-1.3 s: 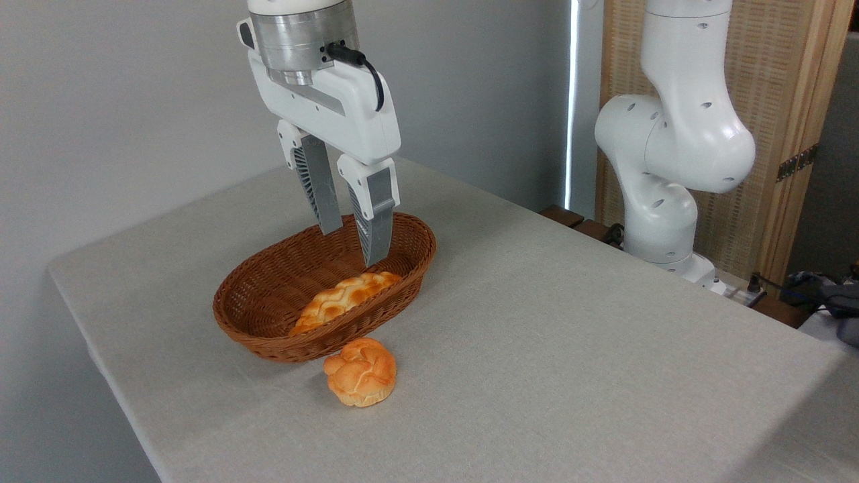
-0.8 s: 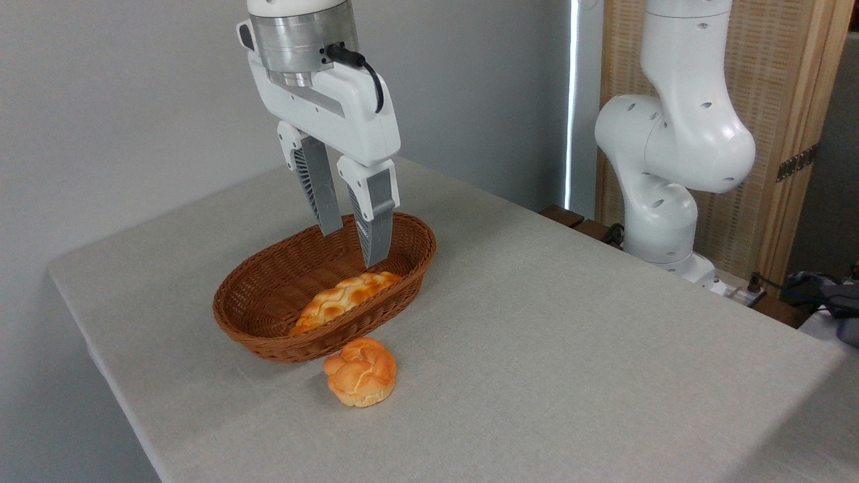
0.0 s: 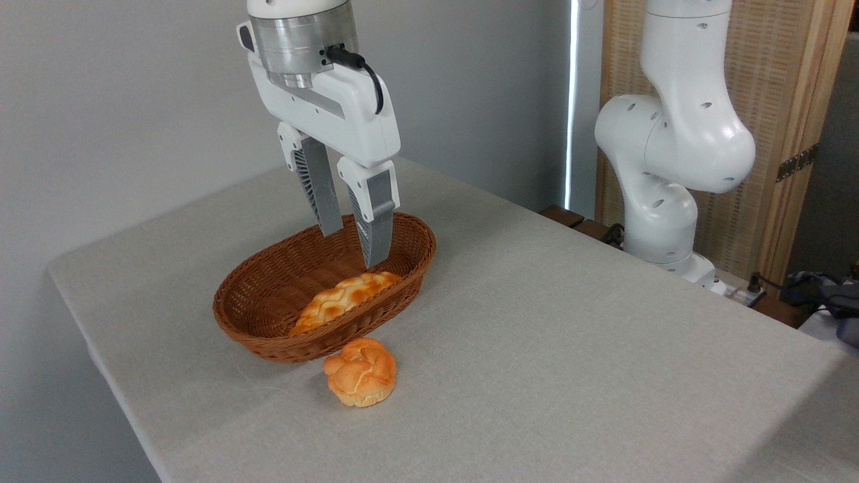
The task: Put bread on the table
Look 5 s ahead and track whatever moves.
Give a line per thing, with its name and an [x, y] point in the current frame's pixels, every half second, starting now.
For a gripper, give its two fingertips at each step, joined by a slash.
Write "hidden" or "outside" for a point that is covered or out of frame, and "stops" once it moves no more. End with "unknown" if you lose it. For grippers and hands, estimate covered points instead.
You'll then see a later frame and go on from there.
robot gripper: [331, 232]/[376, 263] [337, 233]/[374, 266] [329, 240]/[356, 272] [338, 266]/[360, 297] [338, 275]/[359, 305] [338, 284]/[358, 312] [337, 287]/[356, 315] [337, 287]/[356, 315] [337, 288]/[355, 313] [339, 291]/[352, 308] [336, 286]/[347, 301]

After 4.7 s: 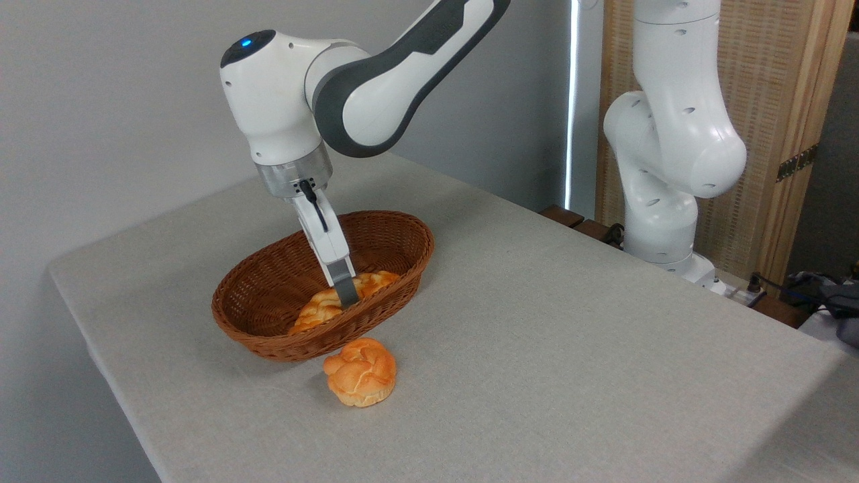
long braided bread: [345, 305] [336, 296] [349, 289] [367, 283] [413, 326] [438, 369] [443, 380] [442, 391] [439, 407] stops
robot gripper: [340, 293]/[350, 306] [334, 281]/[345, 297] [346, 270]/[362, 288] [362, 260]/[385, 279] [405, 298]/[435, 320] [427, 342]/[459, 364] [429, 350]/[466, 377] [425, 347]/[468, 377] [418, 343]/[467, 376] [383, 286]/[431, 318] [341, 216]/[387, 247]

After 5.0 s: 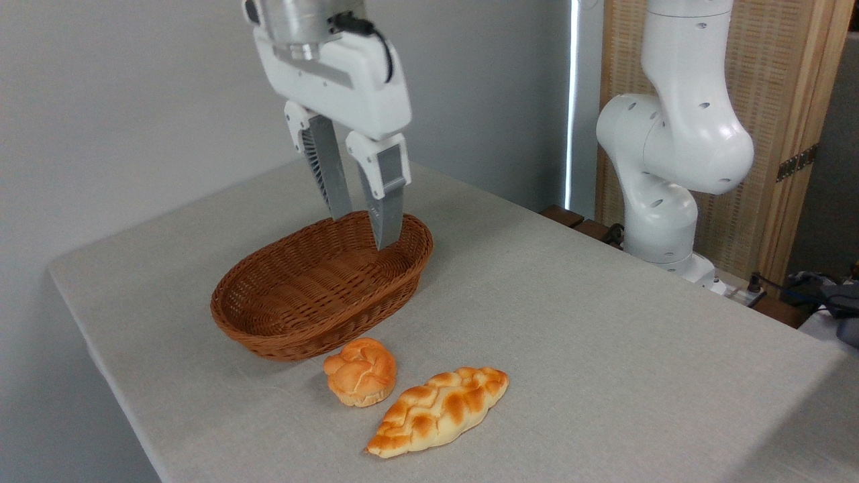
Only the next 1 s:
robot gripper: [341, 216]/[387, 247] [330, 223]/[375, 252] [318, 231]/[364, 258]

